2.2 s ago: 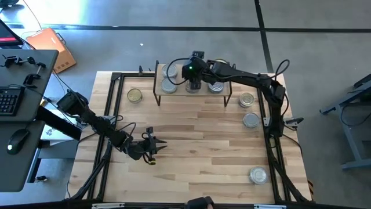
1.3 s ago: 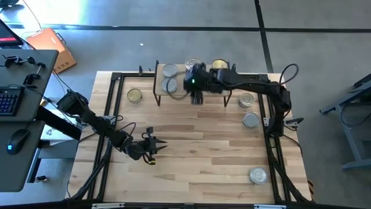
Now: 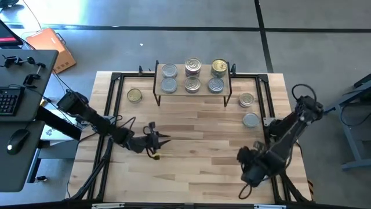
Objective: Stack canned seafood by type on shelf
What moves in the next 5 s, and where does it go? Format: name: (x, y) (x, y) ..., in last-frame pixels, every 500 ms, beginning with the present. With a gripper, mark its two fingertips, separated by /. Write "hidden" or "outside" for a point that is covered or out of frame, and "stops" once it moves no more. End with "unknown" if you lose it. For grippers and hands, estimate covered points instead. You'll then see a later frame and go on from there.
blue-silver can: (258, 175) (256, 176) (236, 175) (188, 151) (186, 150) (184, 149) (182, 151) (180, 152) (181, 149) stops
robot's left gripper: (170, 137)/(171, 140) (174, 136)/(175, 139) (174, 139)/(175, 142) (177, 144)/(177, 147) (176, 151)/(174, 155) (180, 151)/(177, 157) (180, 157)/(180, 158) (178, 161)/(178, 161) (179, 153)/(179, 153) (181, 149)/(181, 149) (183, 149)/(183, 149)
robot's right gripper: (245, 166)/(248, 160) (255, 173)/(255, 173) (231, 170)/(231, 170) (208, 158)/(208, 158) (191, 160)/(191, 153) (188, 161)/(188, 154) (186, 161)/(186, 153) (186, 162)/(186, 155) (187, 162)/(185, 152) (184, 154)/(182, 145) (184, 152)/(183, 143)

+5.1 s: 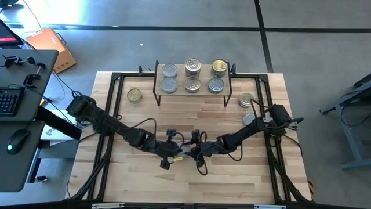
blue-silver can: (182, 149) (182, 150) (184, 149) (182, 146) (182, 146) (182, 147) (182, 147) (181, 146) (178, 133) (174, 96) (170, 69)
robot's left gripper: (182, 151)/(182, 151) (183, 156)/(182, 159) (183, 154)/(182, 155) (183, 153)/(183, 153) (184, 149)/(184, 149) (185, 147)/(185, 149) (185, 144)/(183, 153) (182, 144)/(181, 150) (178, 133)/(177, 138) (175, 93)/(176, 98) (170, 66)/(171, 70)
robot's right gripper: (185, 152)/(183, 145) (192, 154)/(193, 148) (192, 161)/(191, 155) (188, 155)/(188, 148) (188, 154)/(185, 144) (185, 150)/(185, 146) (183, 152)/(183, 147) (183, 151)/(183, 147) (194, 146)/(195, 140) (196, 149)/(198, 143) (196, 148)/(198, 142)

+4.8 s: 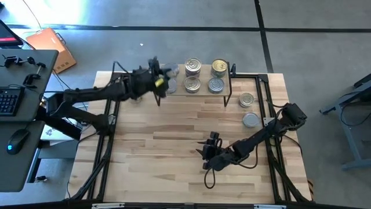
robot's left gripper: (171, 70)/(172, 75) (168, 62)/(169, 67) (168, 61)/(170, 69) (169, 63)/(171, 73) (169, 65)/(171, 75) (169, 60)/(172, 70) (166, 59)/(168, 69) (158, 71)/(162, 79) (148, 104)/(151, 110) (135, 103)/(140, 105) (137, 96)/(142, 99)
robot's right gripper: (196, 148)/(198, 143) (196, 147)/(197, 141) (196, 147)/(197, 141) (196, 147)/(197, 141) (196, 147)/(197, 141) (196, 147)/(197, 141) (196, 147)/(197, 141) (196, 147)/(197, 141) (202, 148)/(203, 143) (205, 143)/(206, 137) (203, 142)/(204, 136)

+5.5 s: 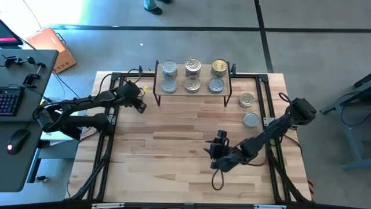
gold can: hidden hidden (155, 131) (166, 137) (165, 134) (168, 134) (177, 141) (180, 142) (187, 143) (189, 144) (192, 145)
robot's left gripper: (137, 100)/(142, 103) (144, 118)/(148, 120) (152, 135)/(154, 139) (177, 144)/(177, 149) (155, 140)/(152, 146) (162, 139)/(161, 142) (175, 151)/(174, 154) (180, 145)/(178, 148) (184, 152)/(184, 152) (187, 150)/(187, 150) (189, 150)/(189, 150)
robot's right gripper: (204, 148)/(205, 142) (205, 152)/(206, 146) (207, 158)/(208, 151) (206, 156)/(207, 150) (205, 155)/(206, 149) (204, 154)/(205, 147) (204, 154)/(205, 147) (203, 152)/(204, 146) (196, 160)/(195, 153) (192, 157)/(190, 148) (190, 151)/(190, 145)

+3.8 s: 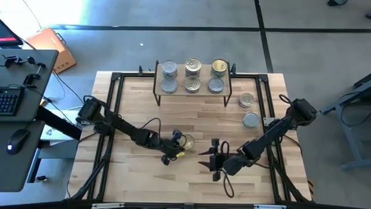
gold can: (186, 142) (188, 143) (191, 145) (193, 146) (209, 107) (216, 83) (217, 80) (217, 83) stops
blue-silver can: (251, 120) (251, 120) (251, 120) (251, 120) hidden (251, 120) (251, 120) (251, 120) hidden hidden (206, 143)
robot's left gripper: (182, 150)/(182, 150) (186, 151)/(186, 151) (189, 150)/(189, 150) (183, 146)/(182, 149) (172, 142)/(172, 146) (172, 142)/(172, 146) (172, 142)/(172, 146) (172, 142)/(173, 146) (174, 143)/(174, 146) (178, 139)/(178, 143) (180, 146)/(180, 150)
robot's right gripper: (198, 161)/(198, 154) (194, 161)/(191, 151) (191, 152)/(189, 143) (194, 151)/(194, 146) (209, 113)/(211, 108) (215, 86)/(216, 82) (213, 90)/(215, 81) (220, 114)/(221, 104) (249, 120)/(251, 118) (249, 124)/(249, 124) (209, 137)/(209, 137)

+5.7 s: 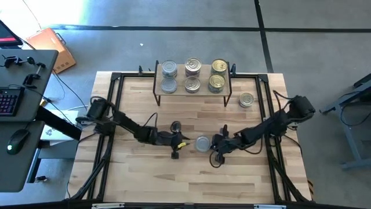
blue-silver can: (202, 144) (185, 138) (182, 138) (182, 140) (184, 144) (186, 149) (187, 151) (186, 150) (189, 147) (189, 147) (187, 150)
robot's left gripper: (190, 140)/(190, 144) (189, 148)/(189, 151) (177, 133)/(177, 134) (177, 149)/(177, 149) (174, 130)/(174, 130) (174, 146)/(174, 146) (182, 156)/(182, 158) (190, 153)/(187, 159) (187, 154)/(187, 154) stops
robot's right gripper: (210, 147)/(210, 147) (193, 145)/(193, 145) (191, 147)/(191, 147) (201, 133)/(201, 133) (191, 140)/(191, 140) (189, 134)/(189, 134) (199, 134)/(199, 134) (201, 143)/(201, 143) (199, 146)/(199, 146) stops

